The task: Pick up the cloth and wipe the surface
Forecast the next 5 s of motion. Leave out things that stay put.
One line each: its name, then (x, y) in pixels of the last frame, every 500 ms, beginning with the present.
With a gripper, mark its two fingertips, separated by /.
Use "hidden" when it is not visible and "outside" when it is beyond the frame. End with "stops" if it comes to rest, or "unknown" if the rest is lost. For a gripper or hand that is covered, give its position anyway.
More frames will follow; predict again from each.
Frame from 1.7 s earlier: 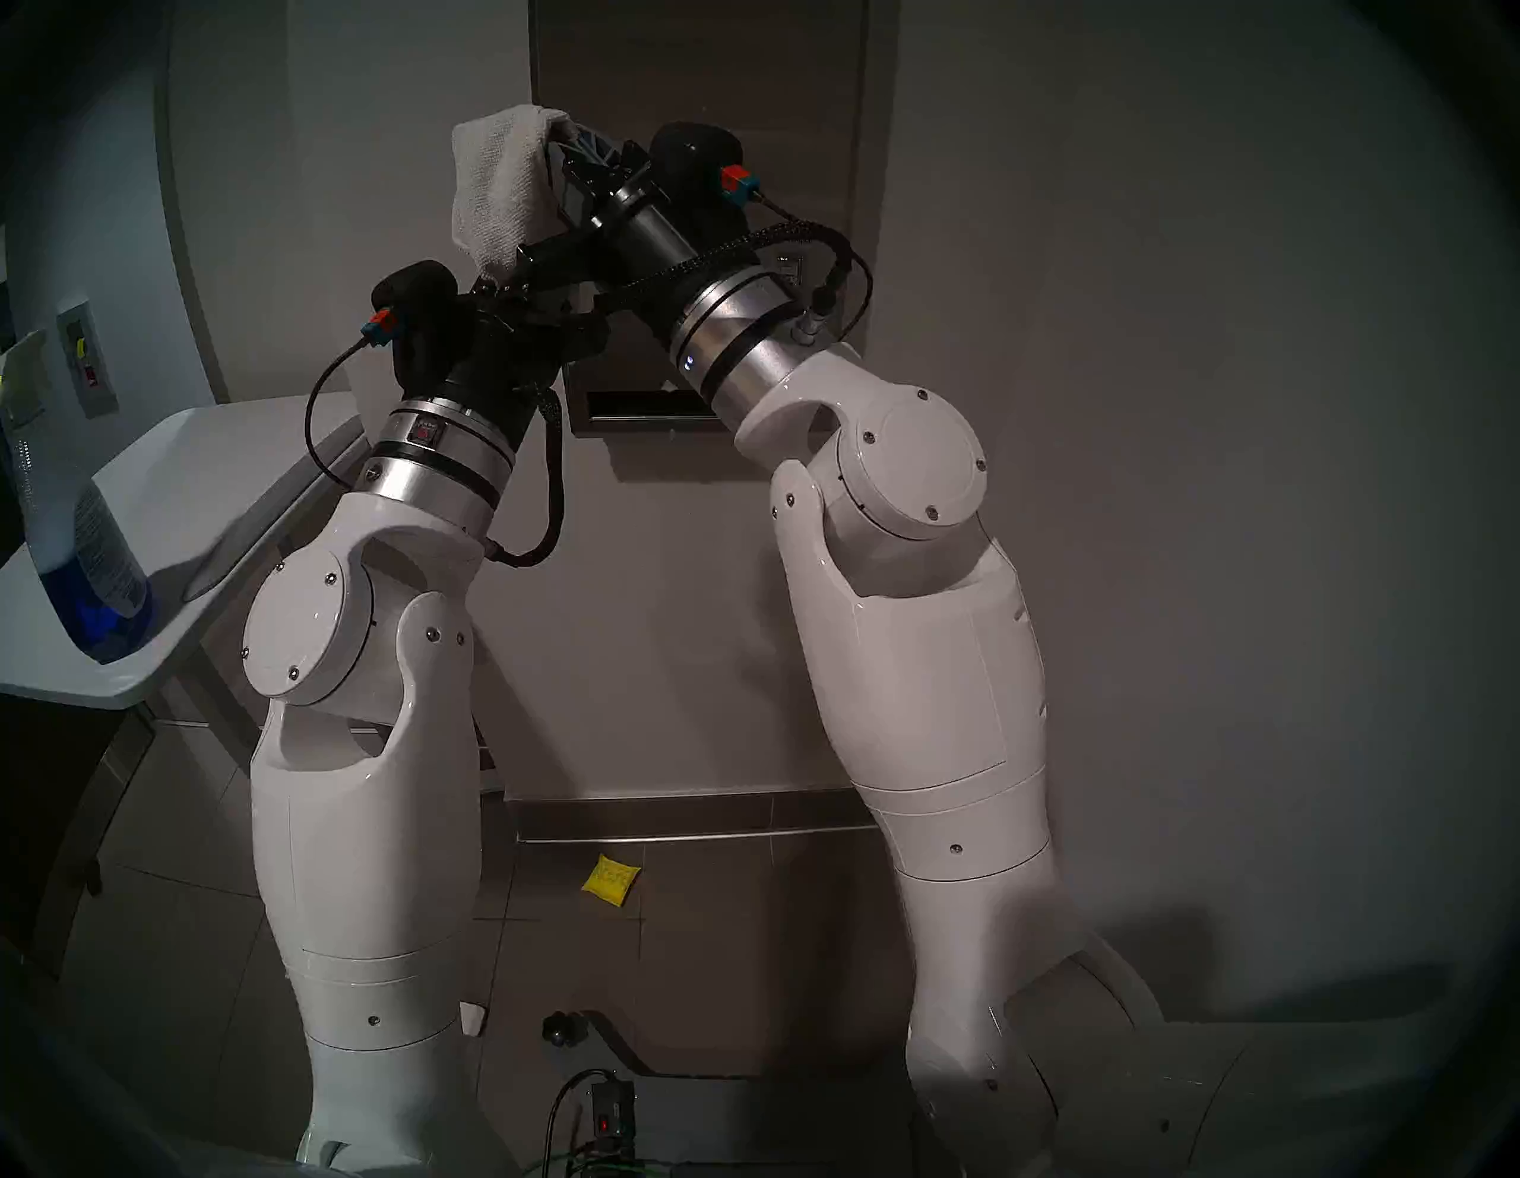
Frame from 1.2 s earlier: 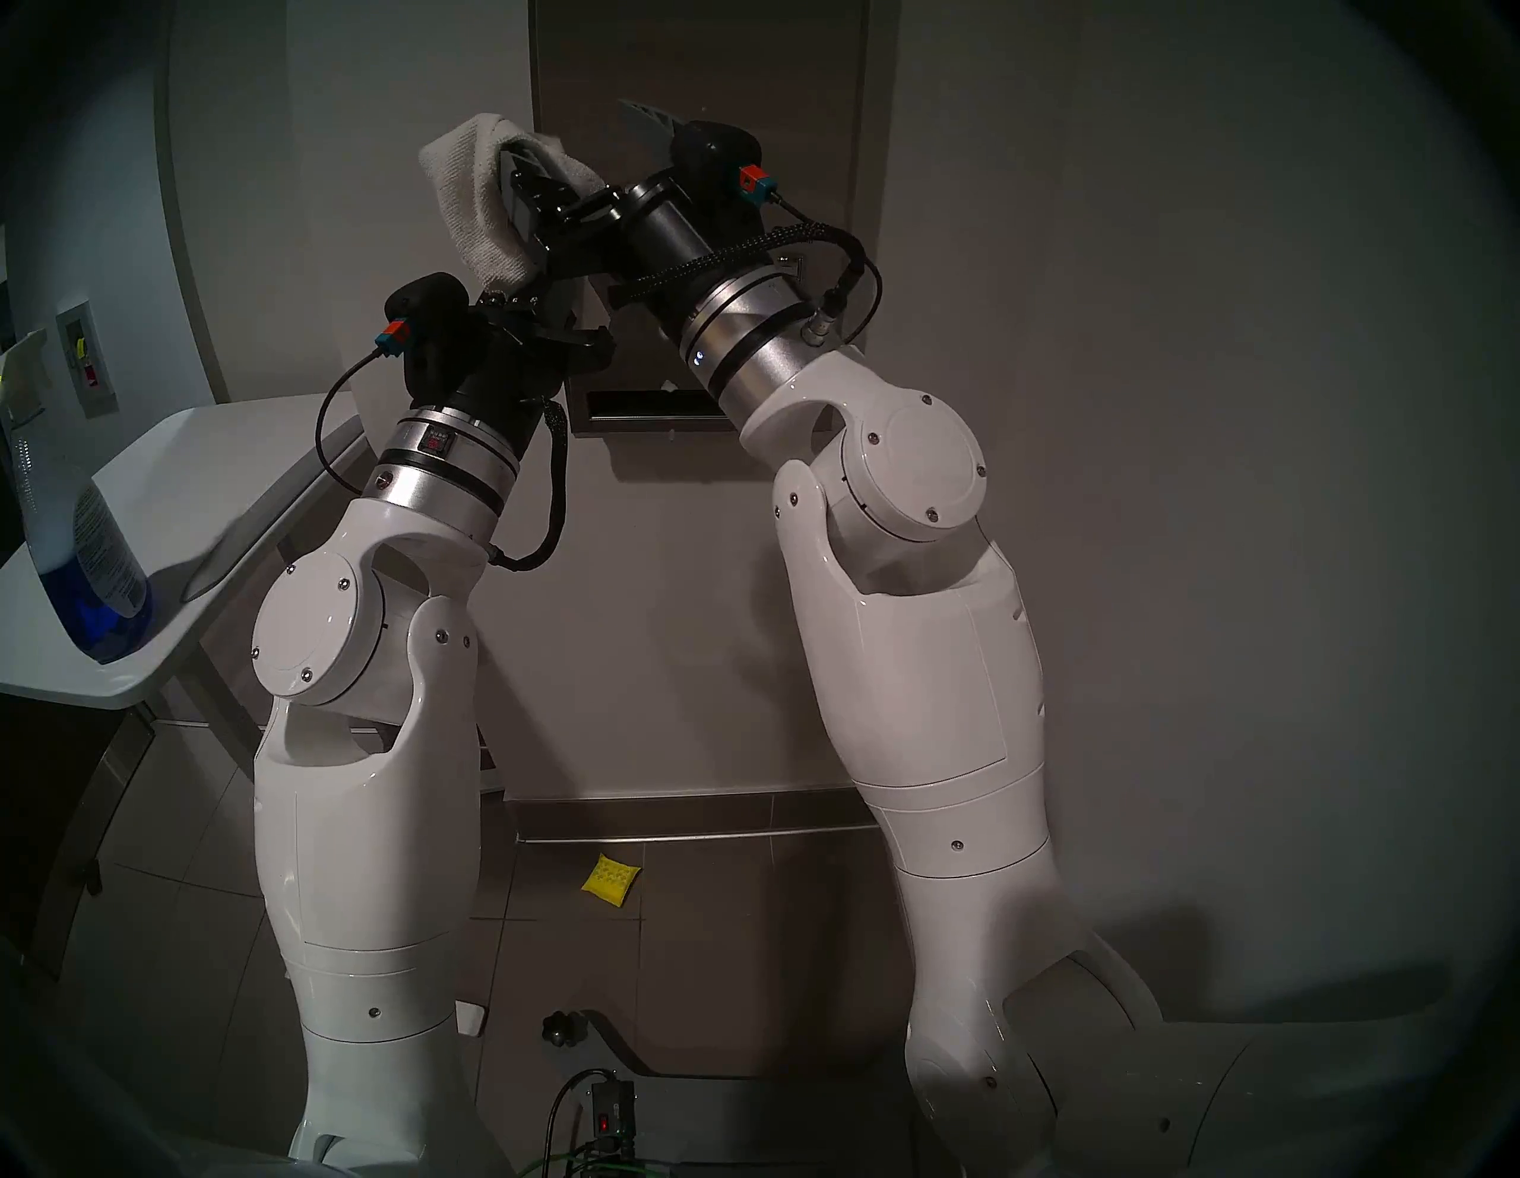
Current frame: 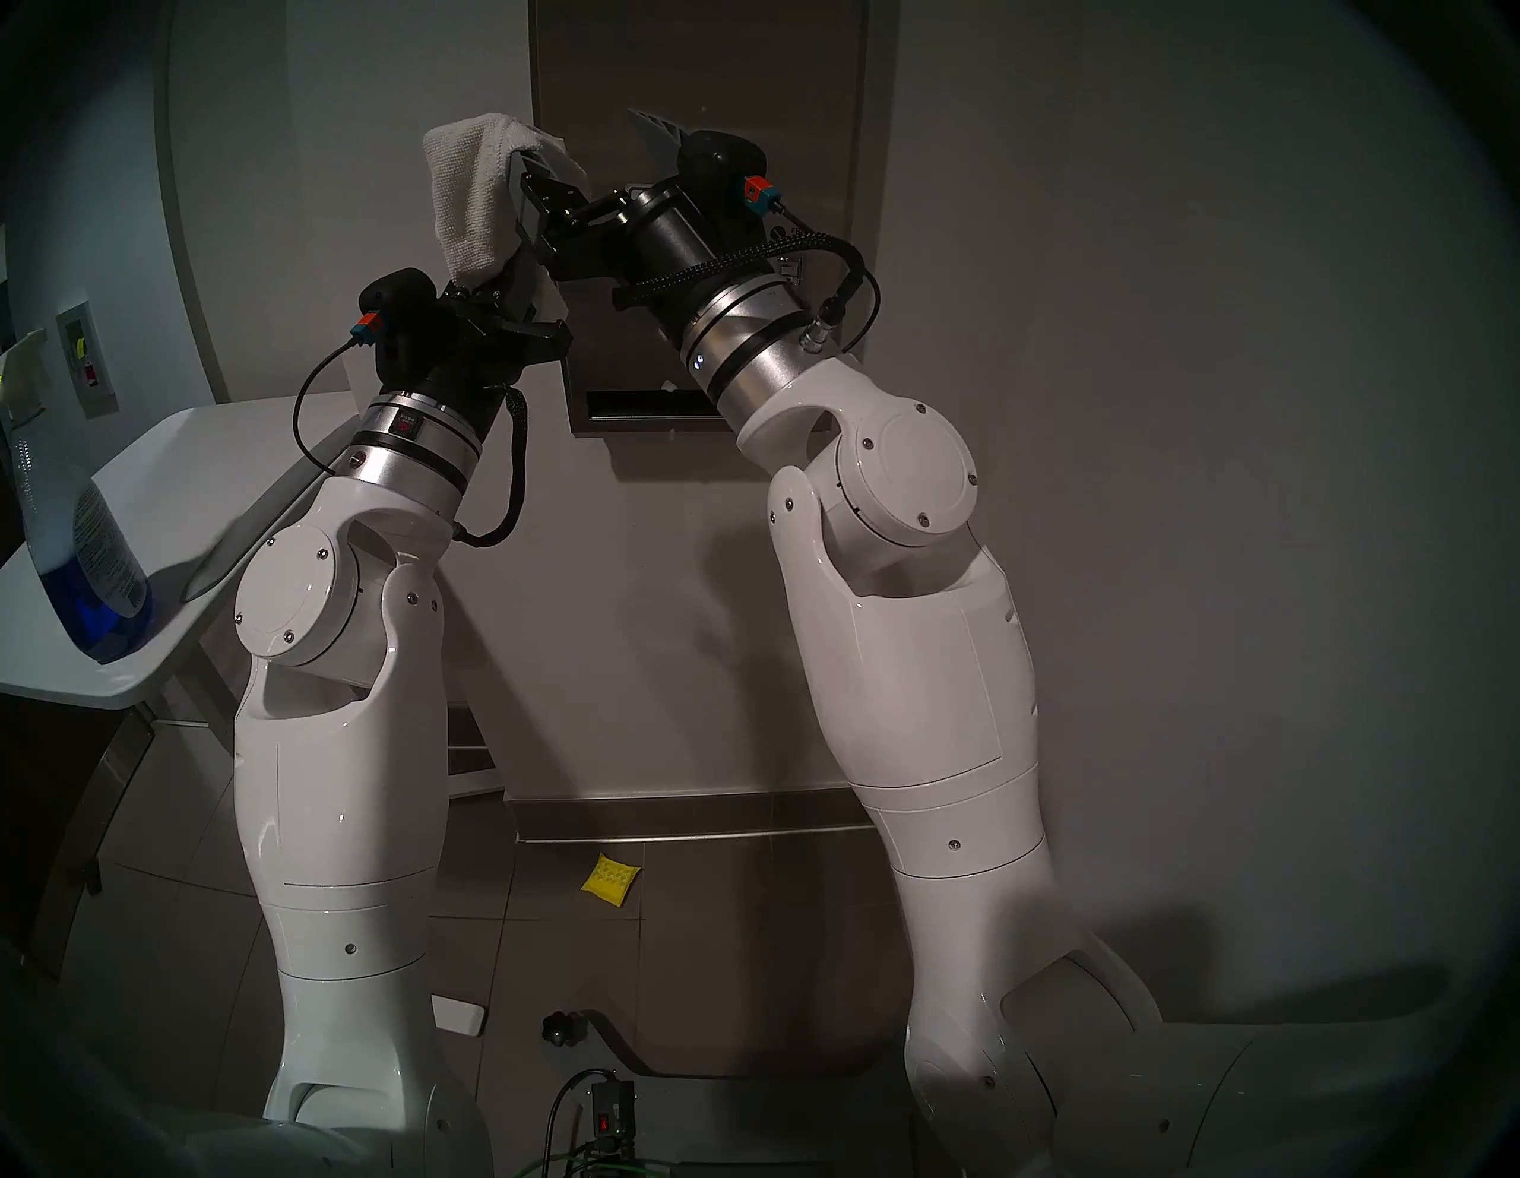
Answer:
white cloth: (496, 209) (512, 235) (527, 260) (544, 279) (563, 287) (546, 285) (540, 285) (538, 287) (513, 285) (434, 291) (336, 310)
robot's left gripper: (502, 268)/(508, 268) (505, 260)/(510, 260) (511, 266)/(517, 266) (493, 272)/(499, 272) (488, 267)/(494, 267) (472, 265)/(478, 265) (468, 265)/(474, 265) (465, 266)/(471, 266) (456, 266)/(461, 266) (366, 283)/(372, 282) (246, 296)/(252, 294)
robot's right gripper: (659, 146)/(553, 168) (670, 167)/(561, 188) (726, 229)/(620, 238) (865, 262)/(763, 260) (887, 305)/(794, 307) (934, 347)/(850, 351) (962, 419)/(881, 423) (974, 463)/(894, 467) (980, 478)/(901, 480) stops

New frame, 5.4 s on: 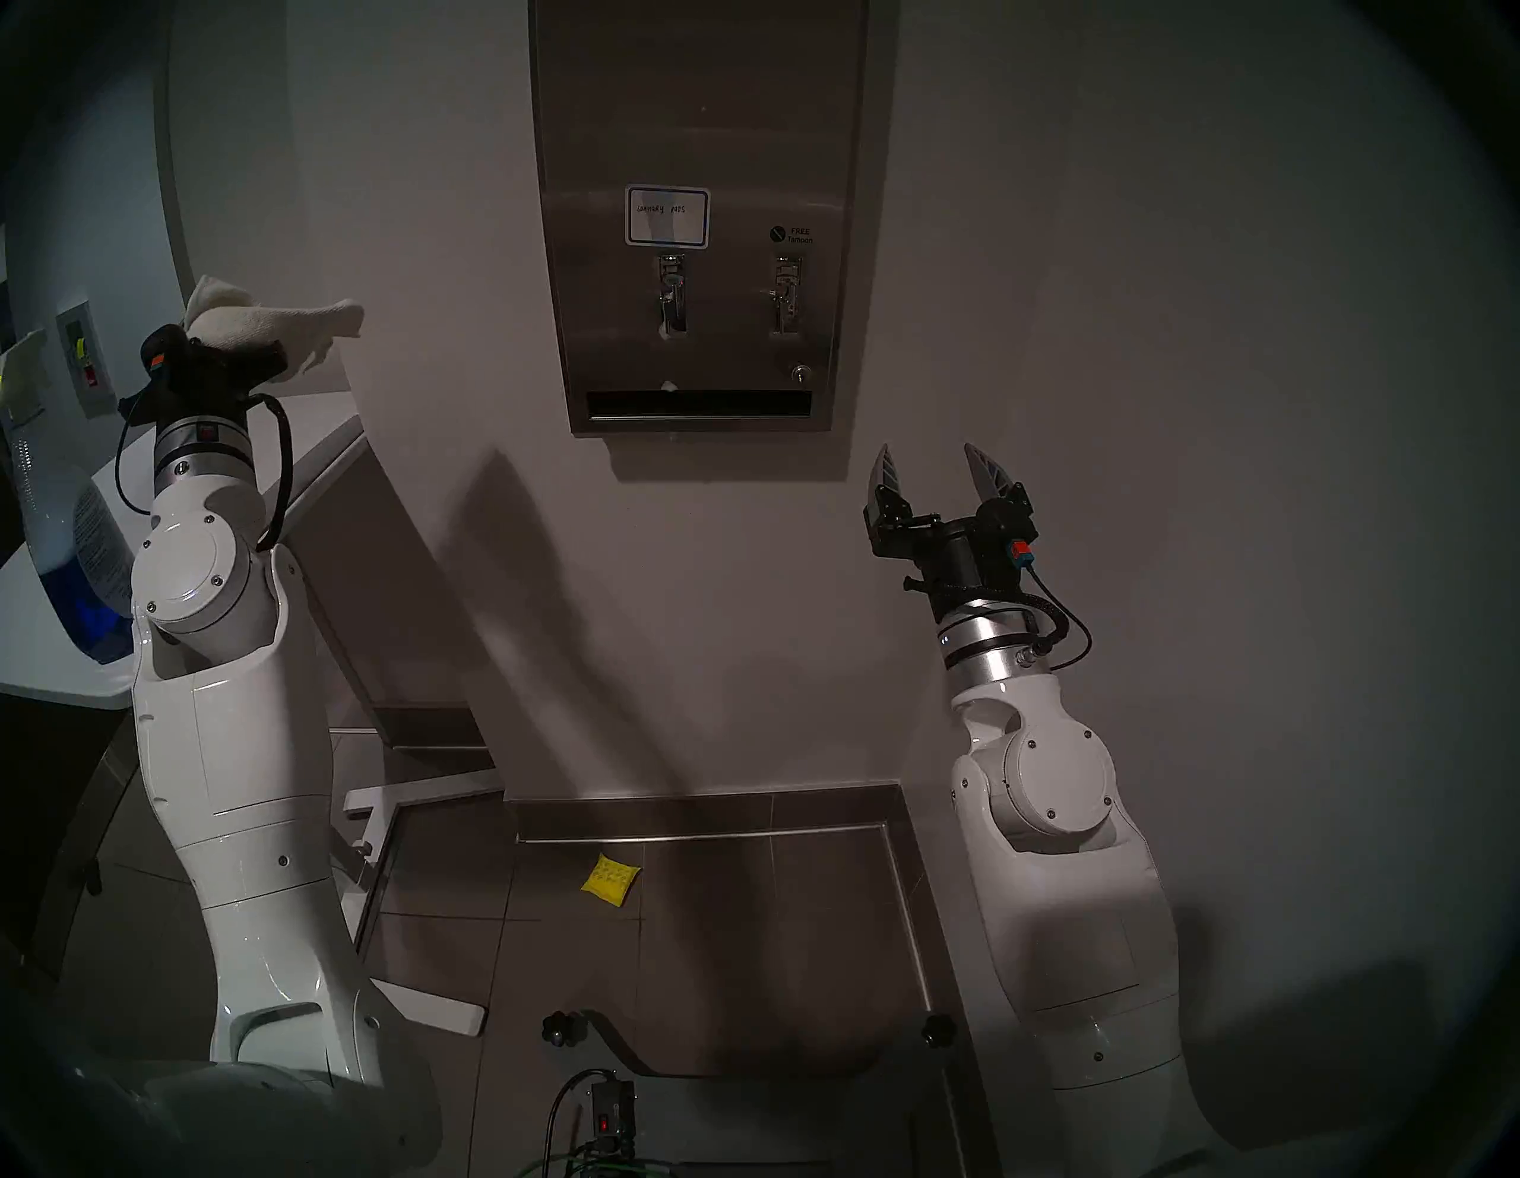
white cloth: (261, 328) (223, 361) (219, 409) (223, 431) (223, 444) (257, 437) (259, 430) (266, 378) (207, 411) (216, 413) (244, 387)
robot's left gripper: (189, 334)/(194, 332) (156, 371)/(161, 368) (152, 430)/(156, 428) (167, 440)/(171, 438) (158, 452)/(162, 450) (144, 456)/(192, 434) (141, 459)/(206, 425) (150, 414)/(213, 373) (152, 418)/(155, 414) (173, 418)/(174, 414) (211, 364)/(215, 362)

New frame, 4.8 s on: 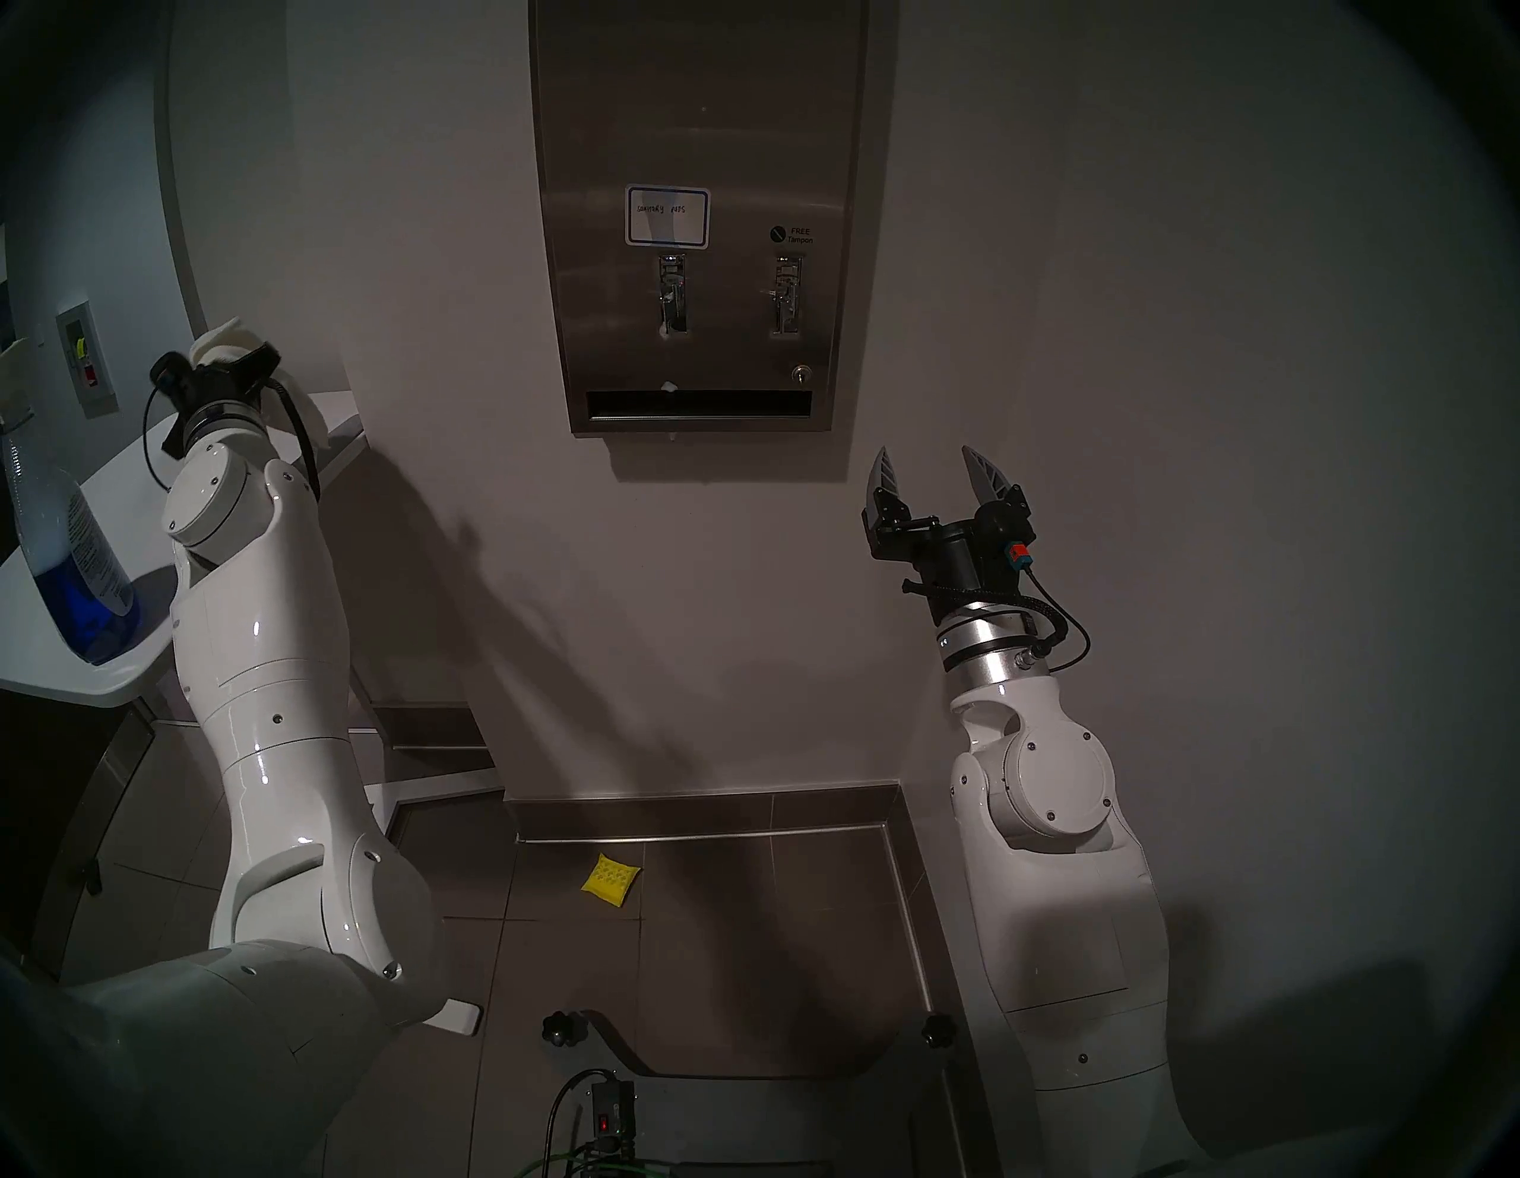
white cloth: (252, 387) (233, 387) (204, 342) (210, 343) (218, 353) (227, 367) (235, 362) (245, 354) (245, 354) (227, 358) (225, 359)
robot's left gripper: (202, 373)/(205, 370) (180, 365)/(183, 363) (156, 310)/(159, 308) (151, 298)/(155, 297) (165, 332)/(168, 330) (170, 327)/(174, 325) (163, 337)/(169, 334) (137, 344)/(181, 315) (139, 348)/(191, 312) (159, 327)/(162, 325) (160, 330)/(163, 328)

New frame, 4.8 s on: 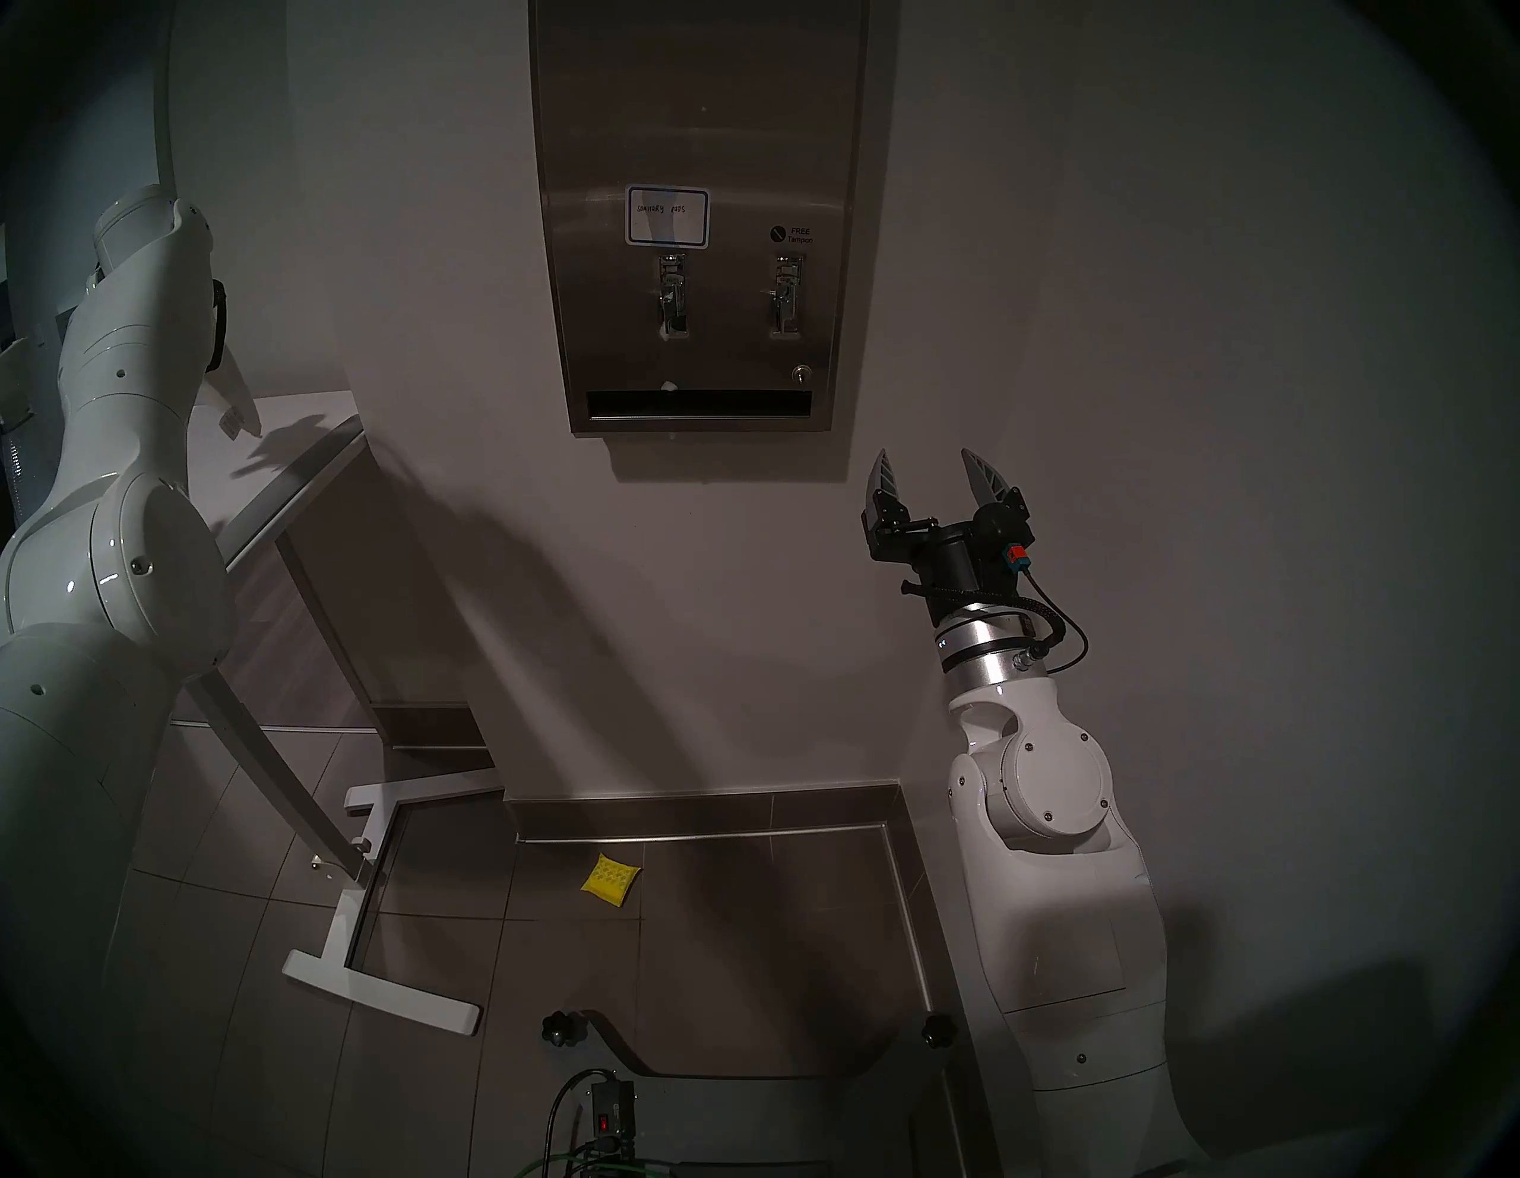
white cloth: (216, 361) (238, 356) (247, 352) (250, 370) (261, 398) (276, 424) (287, 444) (287, 444) (287, 444) hidden (287, 444)
robot's left gripper: (159, 331)/(162, 328) (141, 339)/(192, 300) (142, 335)/(193, 296) (164, 310)/(169, 306) (153, 330)/(206, 291) (152, 327)/(206, 288) (168, 291)/(222, 253) (180, 305)/(241, 276) (193, 313)/(258, 288) (198, 348)/(266, 320) (216, 400)/(287, 371)

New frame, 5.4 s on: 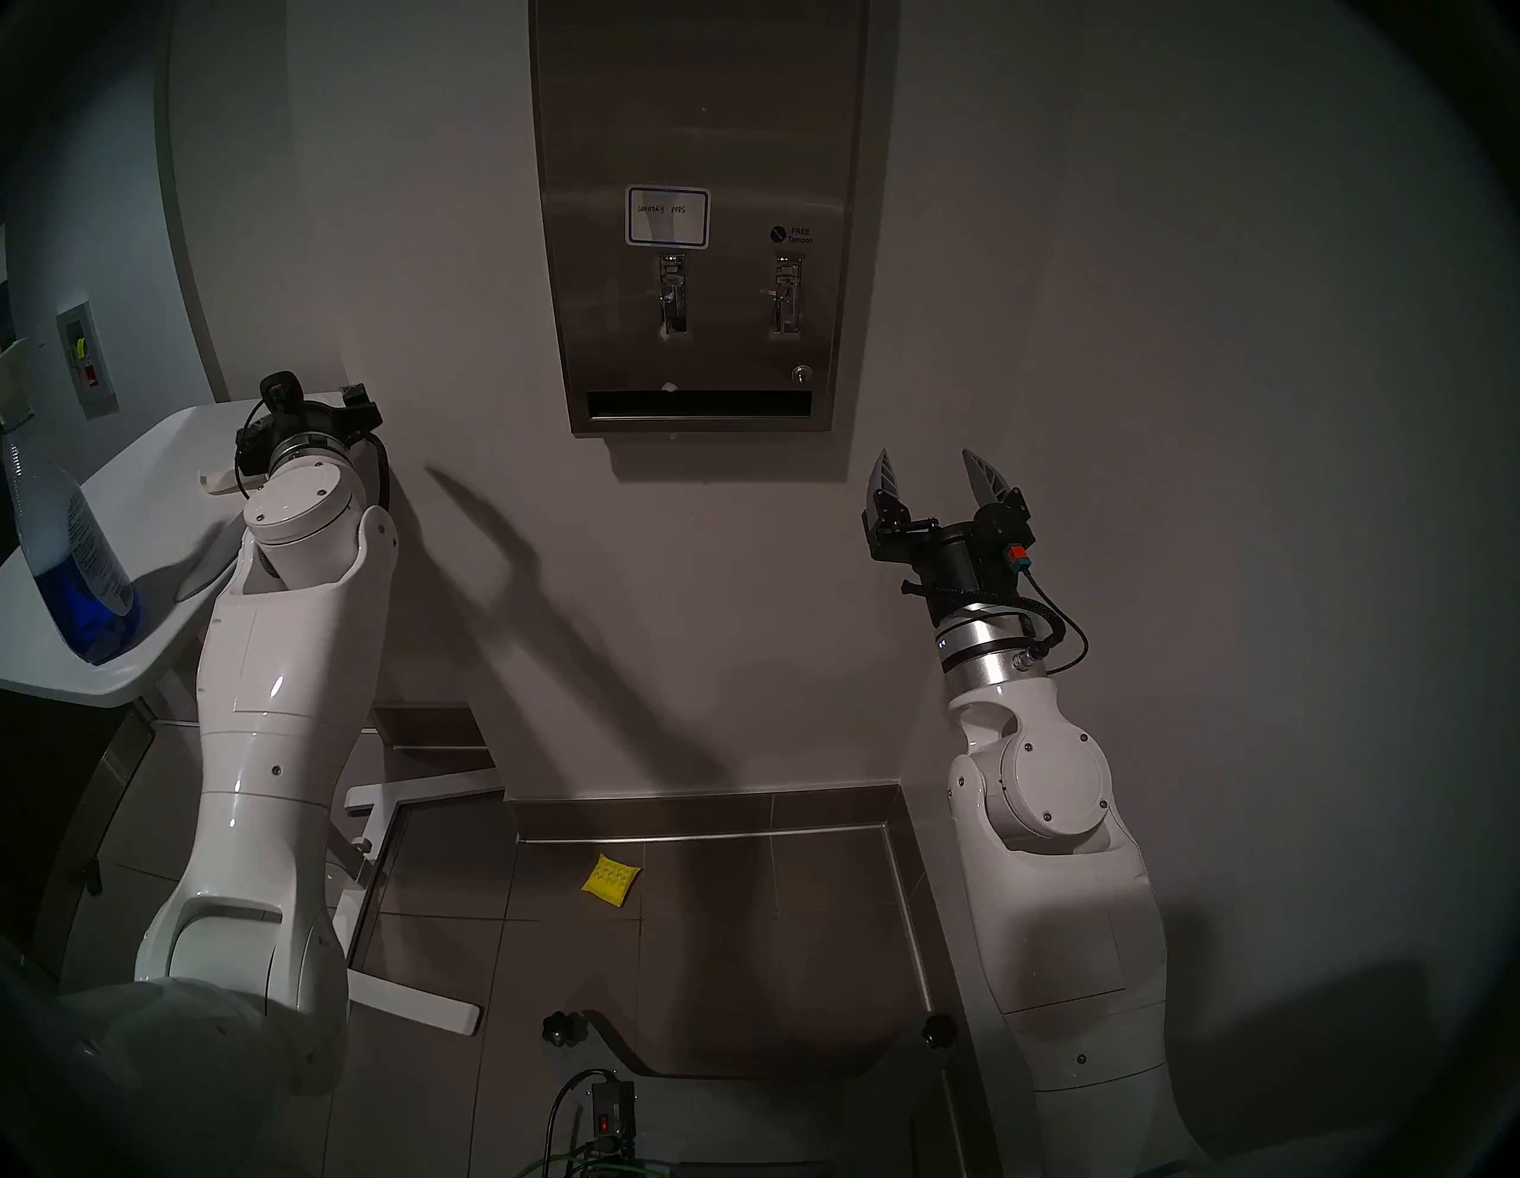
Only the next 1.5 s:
robot's left gripper: (265, 423)/(336, 397) (342, 455)/(411, 437) (364, 486)/(432, 474) (397, 505)/(465, 494)

